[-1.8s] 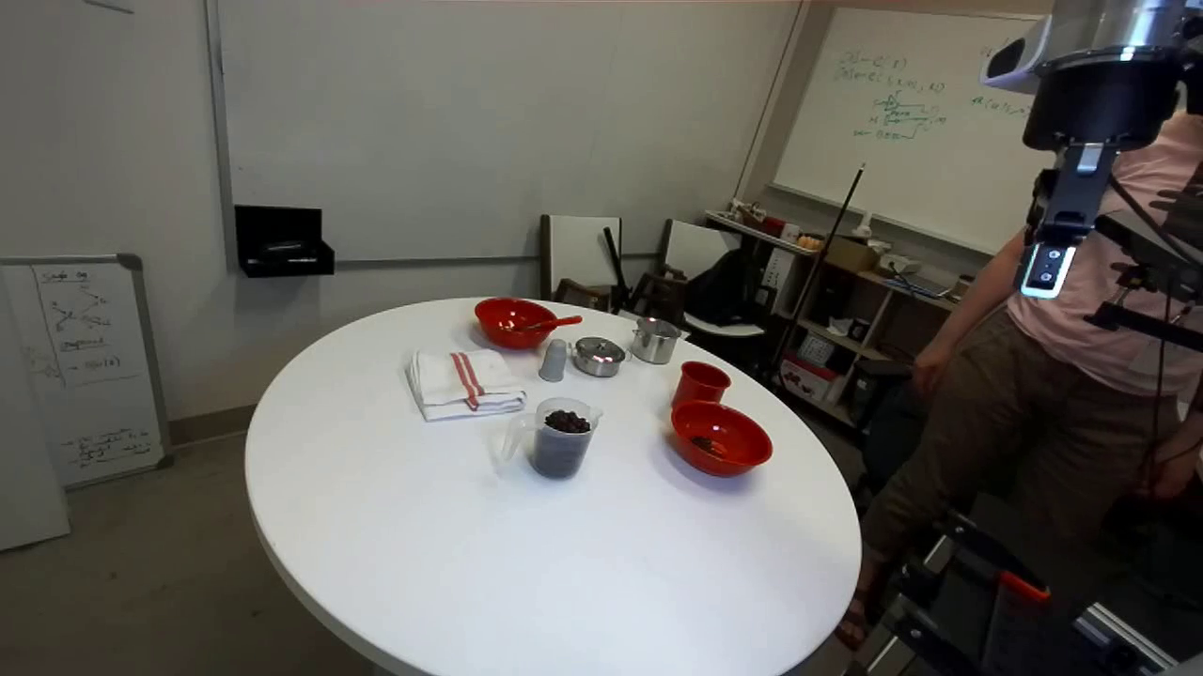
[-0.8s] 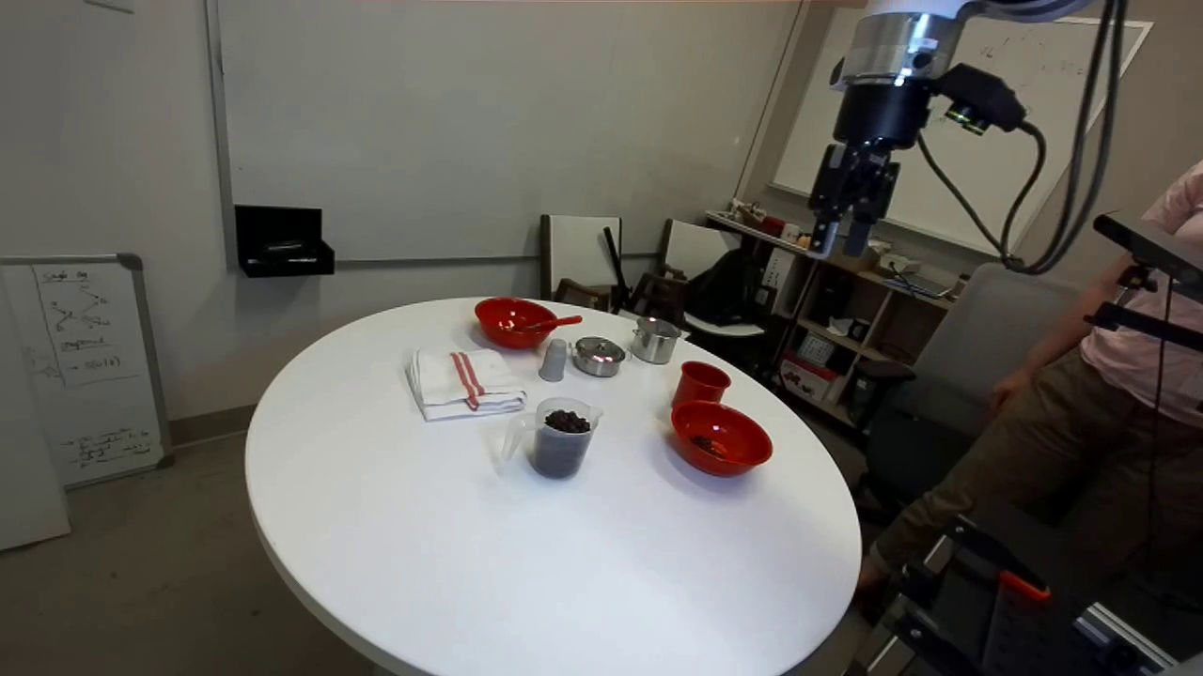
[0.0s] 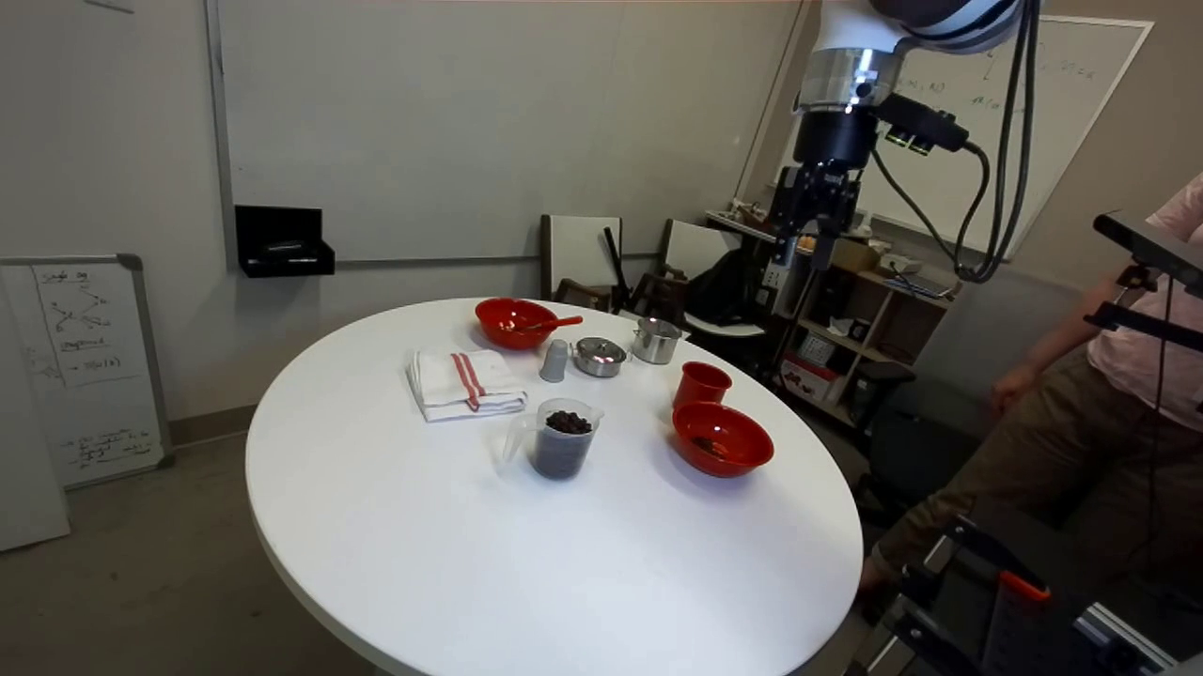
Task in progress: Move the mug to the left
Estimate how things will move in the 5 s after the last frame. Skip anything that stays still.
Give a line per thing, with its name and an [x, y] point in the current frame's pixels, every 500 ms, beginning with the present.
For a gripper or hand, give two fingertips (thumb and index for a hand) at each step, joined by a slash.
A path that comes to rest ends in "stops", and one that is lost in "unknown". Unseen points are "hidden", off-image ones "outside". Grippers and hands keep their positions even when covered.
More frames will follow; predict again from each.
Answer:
red mug: [701, 387] [701, 387] [701, 387] [701, 387] [701, 387] [698, 390] [688, 394] [689, 370] [690, 343] [690, 317] [690, 291]
gripper: [817, 268]/[781, 270] [780, 280]/[741, 276] [749, 308]/[709, 304] [719, 333]/[680, 332] [709, 358]/[671, 358] [689, 386]/[653, 386] [670, 406]/[656, 405] [668, 382]/[665, 381] [684, 309]/[681, 308] [695, 283]/[691, 282] [670, 286]/[667, 285]

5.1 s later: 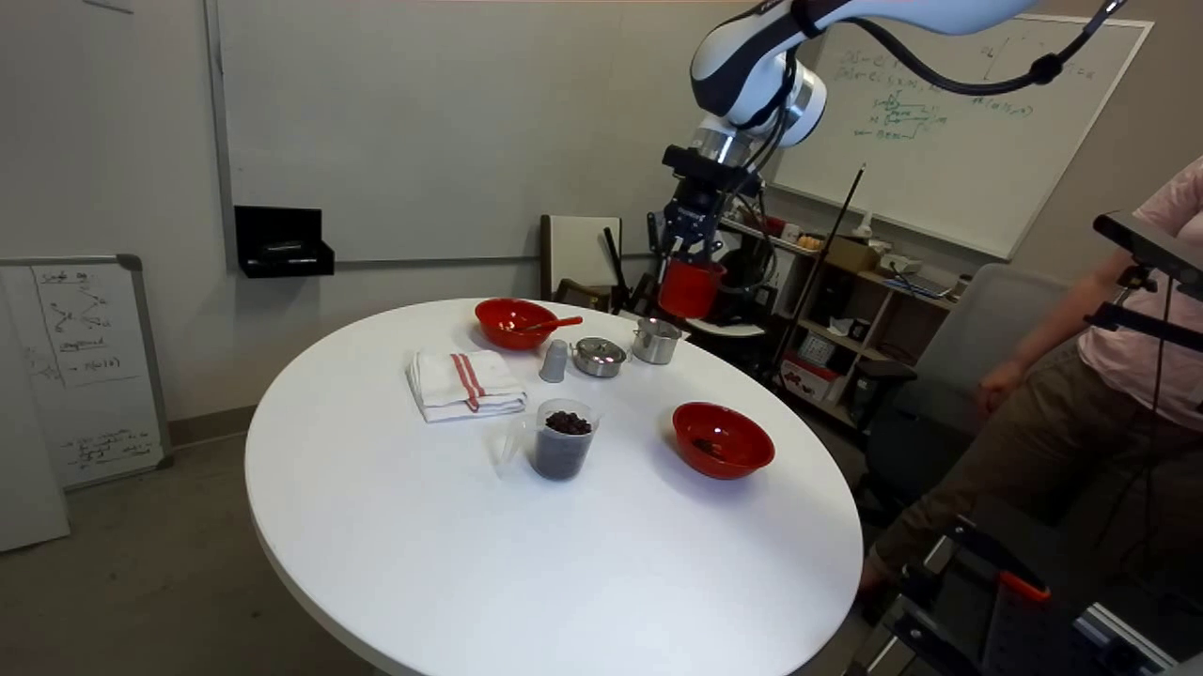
red mug: [690, 287] [641, 307] [636, 313] [615, 326] [597, 340] [605, 348] [603, 378] [602, 387] stops
human hand on the left: [991, 411]/[979, 419] [991, 411]/[979, 419] [991, 411]/[979, 419] [990, 412]/[977, 419] [989, 413]/[976, 421] [989, 413]/[976, 421] [989, 413]/[976, 421] [989, 413]/[976, 421] [997, 410]/[984, 418] [1028, 398]/[1015, 408] [1058, 387]/[1045, 399]
gripper: [663, 287]/[660, 285] [613, 305]/[611, 303] [622, 304]/[620, 303] [598, 322]/[597, 321] [589, 337]/[589, 335] [611, 339]/[612, 338] [606, 379]/[608, 378] [605, 388]/[607, 385] [601, 393]/[610, 382] [597, 385]/[615, 362] [607, 363]/[619, 340]

